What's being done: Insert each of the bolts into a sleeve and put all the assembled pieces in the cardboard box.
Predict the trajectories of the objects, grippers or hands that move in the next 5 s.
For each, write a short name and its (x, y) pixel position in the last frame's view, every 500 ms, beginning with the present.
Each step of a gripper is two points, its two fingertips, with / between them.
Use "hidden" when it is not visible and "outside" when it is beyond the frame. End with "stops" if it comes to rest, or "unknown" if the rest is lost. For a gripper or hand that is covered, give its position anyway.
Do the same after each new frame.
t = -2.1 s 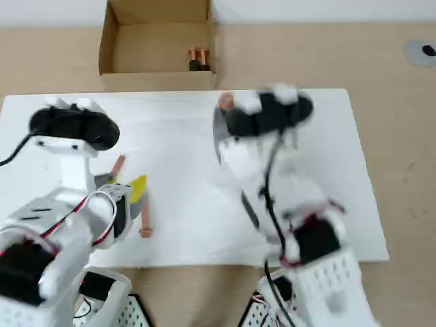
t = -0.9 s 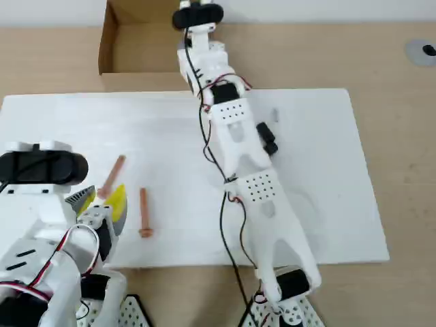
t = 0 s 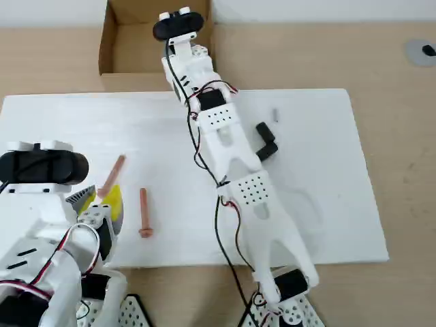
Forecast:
copper-coloured bolt: (145, 213) (145, 213) (145, 213) (145, 213) (145, 213) (145, 213) (145, 213) (145, 213) (145, 213) (149, 213) (150, 183)
left gripper: (95, 186)/(119, 185) (98, 183)/(122, 182) (101, 180)/(126, 180) (104, 177)/(130, 177) (102, 173)/(128, 172) (104, 186)/(133, 182) (110, 207)/(142, 200) (120, 213)/(152, 206) (130, 219)/(162, 212) (137, 221)/(159, 220) (140, 189)/(156, 193)
right gripper: (168, 47)/(187, 44) (194, 44)/(213, 40) (220, 41)/(240, 37) (246, 37)/(266, 33) (261, 95)/(282, 91) (280, 131)/(302, 127) (299, 146)/(320, 143) stops

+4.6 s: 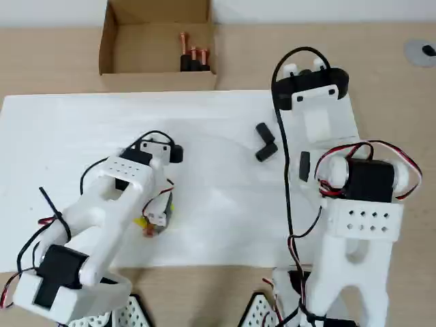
copper-coloured bolt: (150, 213) (150, 176) (159, 155) (152, 170) (146, 184) (145, 187) (145, 187) (145, 188) (144, 195) (143, 197) (152, 163)
left gripper: (138, 221)/(158, 222) (141, 181)/(155, 186) (146, 158)/(154, 166) (136, 168)/(139, 177) (134, 179)/(135, 189) (132, 163)/(144, 173) (129, 172)/(144, 164) (135, 194)/(143, 183) (131, 198)/(139, 189) (130, 197)/(137, 190) (140, 158)/(150, 153)

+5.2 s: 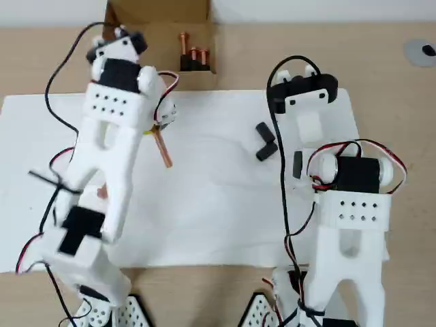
copper-coloured bolt: (159, 141) (132, 138) (146, 176) (149, 183) stops
left gripper: (146, 133)/(159, 129) (129, 120)/(146, 118) (144, 168)/(157, 169) (147, 171)/(159, 173) (146, 168)/(163, 170) stops
right gripper: (294, 147)/(315, 144) (292, 144)/(313, 141) (277, 145)/(298, 140) (277, 145)/(298, 140) (262, 133)/(285, 133) (259, 138)/(281, 142) (257, 143)/(277, 152) (257, 145)/(275, 155) (260, 146)/(275, 156) stops

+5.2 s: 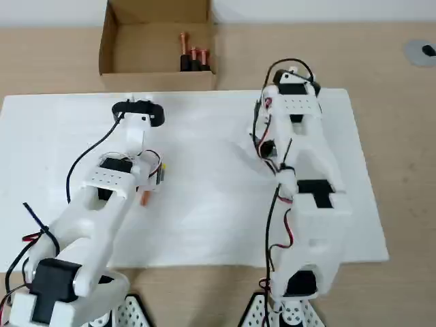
copper-coloured bolt: (151, 183) (151, 183) (151, 183) (151, 183) (151, 183) (149, 180) (152, 163) (145, 137) (121, 132) stops
black sleeve: (268, 147) (271, 123) (273, 108) (273, 108) (273, 108) (273, 108) (273, 108) (275, 90) (263, 81) (228, 125) (195, 162)
left gripper: (146, 168)/(163, 170) (143, 149)/(162, 151) (144, 150)/(162, 152) (147, 166)/(165, 168) (149, 169)/(165, 171) (146, 168)/(160, 169) (149, 150)/(161, 151) (138, 124)/(152, 124) (108, 120)/(123, 118) (105, 118)/(122, 114) (102, 118)/(120, 113)
right gripper: (262, 142)/(275, 152) (265, 119)/(278, 128) (266, 104)/(280, 113) (266, 104)/(280, 113) (266, 104)/(280, 113) (266, 104)/(280, 113) (267, 104)/(280, 113) (267, 90)/(282, 95) (253, 86)/(271, 83) (219, 128)/(235, 119) (186, 165)/(201, 151)

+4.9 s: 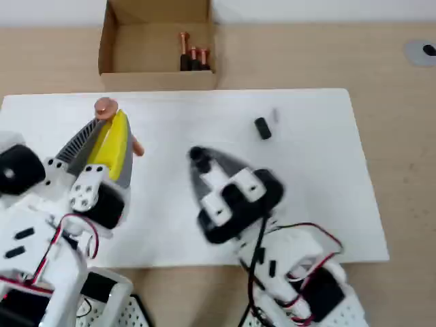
copper-coloured bolt: (122, 129) (120, 139) (134, 153) (142, 158) (138, 156) (135, 152) (131, 152) (138, 154) (148, 154) (159, 153) (161, 155)
black sleeve: (200, 159) (173, 174) (158, 183) (159, 184) (158, 183) (158, 182) (159, 186) (161, 187) (161, 187) (161, 187) (168, 184)
left gripper: (102, 117)/(121, 111) (100, 125)/(118, 120) (116, 138)/(133, 134) (127, 139)/(143, 137) (127, 137)/(140, 135) (126, 131)/(137, 130) (117, 131)/(131, 130) (125, 133)/(138, 132) (137, 133)/(150, 133) (151, 131)/(162, 133) (151, 137)/(163, 138)
right gripper: (191, 162)/(207, 149) (165, 179)/(179, 163) (150, 190)/(163, 171) (149, 190)/(163, 171) (149, 189)/(163, 171) (148, 188)/(162, 171) (150, 191)/(165, 175) (151, 193)/(167, 176) (152, 193)/(168, 176) (153, 193)/(168, 176) (161, 191)/(174, 174)

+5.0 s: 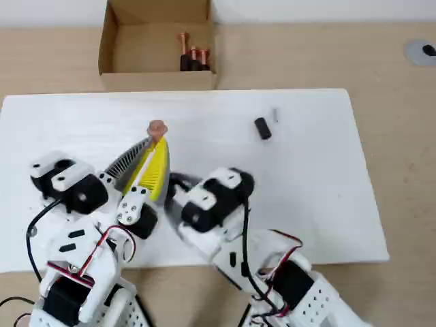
copper-coloured bolt: (161, 155) (176, 159) (182, 154) (180, 142) hidden hidden hidden hidden hidden hidden hidden
black sleeve: (168, 184) (181, 171) (185, 166) (182, 148) (174, 65) hidden hidden hidden hidden hidden hidden
left gripper: (151, 137)/(163, 138) (158, 149)/(171, 151) (156, 148)/(169, 151) (128, 149)/(157, 153) (87, 162)/(112, 155) (95, 183)/(121, 178) (96, 184)/(117, 181) (96, 185)/(114, 182) (93, 188)/(110, 184) (86, 181)/(106, 177) (93, 183)/(119, 177)
right gripper: (161, 191)/(174, 174) (173, 176)/(187, 161) (176, 169)/(191, 157) (171, 149)/(189, 140) (164, 69)/(181, 61) (170, 29)/(186, 24) (176, 40)/(191, 36) (178, 47)/(194, 44) (173, 52)/(191, 48) (173, 45)/(192, 39) (190, 33)/(211, 27)

